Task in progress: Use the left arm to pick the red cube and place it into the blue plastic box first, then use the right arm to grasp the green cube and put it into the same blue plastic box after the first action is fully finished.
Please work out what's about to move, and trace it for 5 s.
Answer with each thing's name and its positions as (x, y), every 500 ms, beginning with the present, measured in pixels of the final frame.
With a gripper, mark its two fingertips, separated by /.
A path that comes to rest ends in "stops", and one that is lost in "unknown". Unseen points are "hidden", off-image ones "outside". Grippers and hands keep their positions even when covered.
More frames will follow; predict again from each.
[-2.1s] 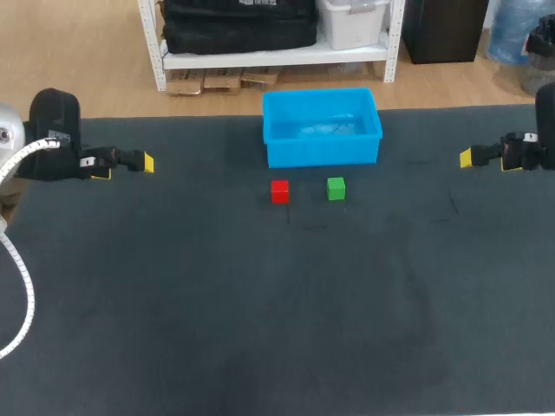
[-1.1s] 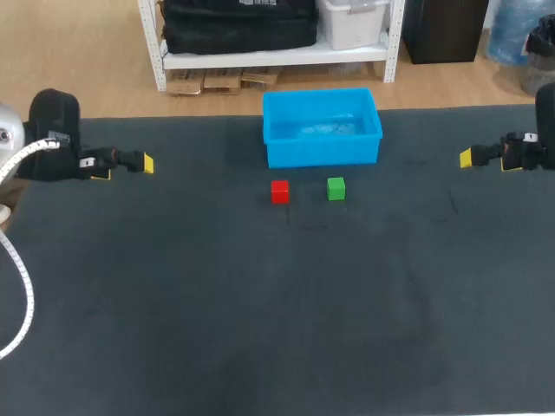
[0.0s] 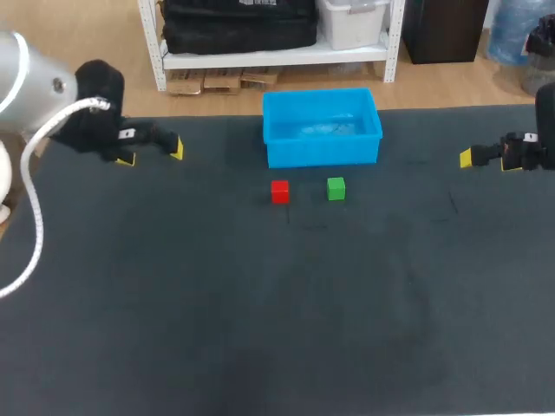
robot's left gripper: (132, 161)/(177, 156) (149, 150)/(197, 147) (184, 153)/(233, 149) (209, 152)/(259, 148) (220, 155)/(270, 152) (232, 155)/(280, 155) (233, 158)/(282, 161) (238, 156)/(287, 155) (239, 157)/(288, 156) (239, 157)/(288, 155) (243, 155)/(292, 154)

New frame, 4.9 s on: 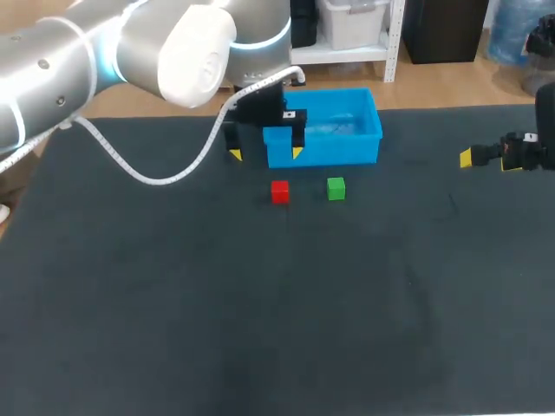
robot's left gripper: (240, 156)/(289, 155) (249, 158)/(298, 157) (254, 166)/(303, 164) (255, 176)/(303, 174) (249, 186)/(296, 184) (252, 192)/(299, 190) (251, 192)/(296, 190) (249, 198)/(294, 197) (250, 202)/(294, 201) (250, 200)/(294, 198) (266, 201)/(282, 201)

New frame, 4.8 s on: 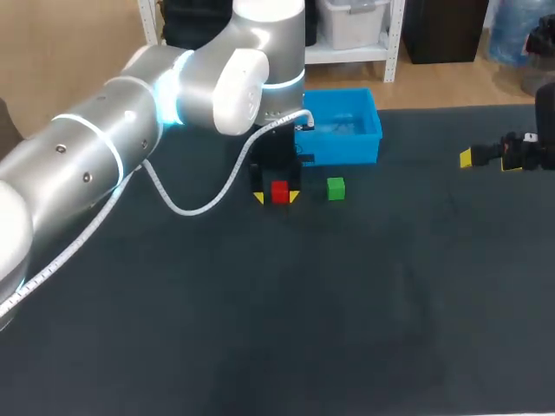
red cube: (280, 192) (280, 176) (280, 161) (277, 138) (276, 114) (276, 99) (280, 92) (284, 85) (288, 83) (290, 86) (291, 88)
robot's left gripper: (261, 201)/(287, 201) (268, 196)/(284, 196) (270, 170)/(286, 169) (266, 148)/(283, 149) (266, 121)/(283, 121) (263, 104)/(280, 105) (269, 91)/(286, 93) (276, 87)/(292, 89) (279, 91)/(295, 92) stops

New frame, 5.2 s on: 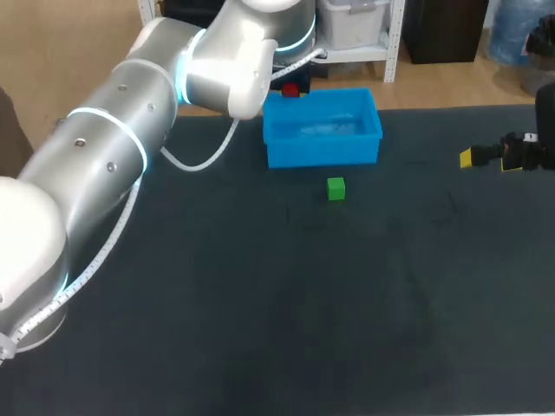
red cube: (290, 88) (293, 108) (310, 129) stops
robot's left gripper: (282, 91)/(297, 93) (279, 90)/(300, 93) (270, 87)/(312, 93) (263, 92)/(307, 95) (254, 97)/(300, 99) (253, 98)/(299, 97) (241, 114)/(288, 113) (233, 125)/(279, 123) (221, 133)/(265, 132) (206, 139)/(248, 143) (203, 140)/(241, 147)

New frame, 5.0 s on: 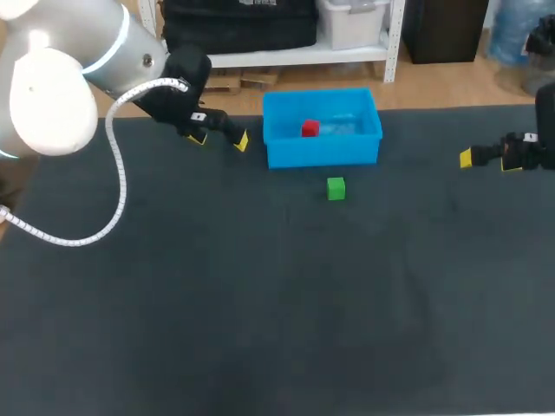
robot's right gripper: (463, 164)/(502, 167) (463, 164)/(502, 167) (463, 164)/(502, 167) (464, 165)/(503, 168) (471, 170)/(510, 169) (440, 163)/(481, 162) (402, 166)/(447, 165) (370, 170)/(417, 165) (354, 166)/(403, 159) (346, 164)/(395, 158) (332, 167)/(380, 163)

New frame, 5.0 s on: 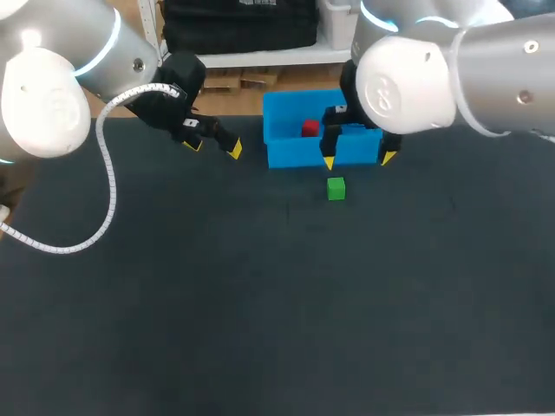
green cube: (336, 189) (336, 189) (336, 189) (336, 189) (336, 189) (336, 189) (336, 189) (336, 189) (336, 189) (337, 185) (341, 177)
robot's right gripper: (332, 167)/(380, 163) (314, 171)/(361, 167) (314, 178)/(360, 176) (314, 186)/(360, 184) (315, 192)/(359, 187) (312, 192)/(355, 187) (309, 197)/(352, 192) (312, 198)/(354, 194) (315, 200)/(358, 193) (328, 197)/(347, 195) (333, 189)/(348, 186)

